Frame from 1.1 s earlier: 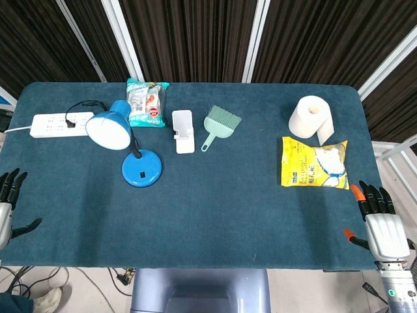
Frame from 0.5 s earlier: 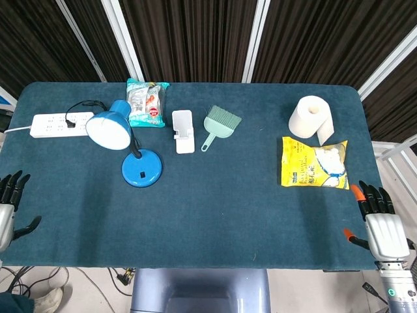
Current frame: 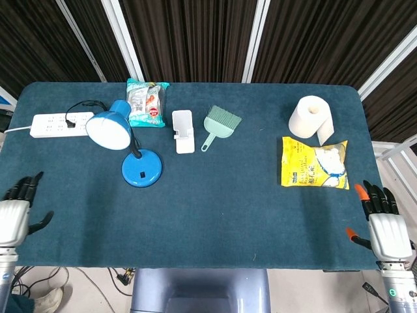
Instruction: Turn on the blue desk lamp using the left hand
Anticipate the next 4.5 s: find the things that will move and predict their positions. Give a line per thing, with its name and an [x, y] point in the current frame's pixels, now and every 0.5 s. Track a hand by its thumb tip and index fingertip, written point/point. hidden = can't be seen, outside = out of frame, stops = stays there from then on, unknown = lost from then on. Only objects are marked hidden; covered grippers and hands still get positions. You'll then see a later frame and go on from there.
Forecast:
left robot hand: [52, 212]/[43, 172] [93, 196]/[102, 168] [123, 192]/[132, 167] [131, 195]/[140, 172] [133, 197]/[143, 174] [133, 198]/[143, 174] [130, 198]/[142, 174] [130, 199]/[142, 174] [128, 202]/[142, 175] [106, 204]/[108, 179]

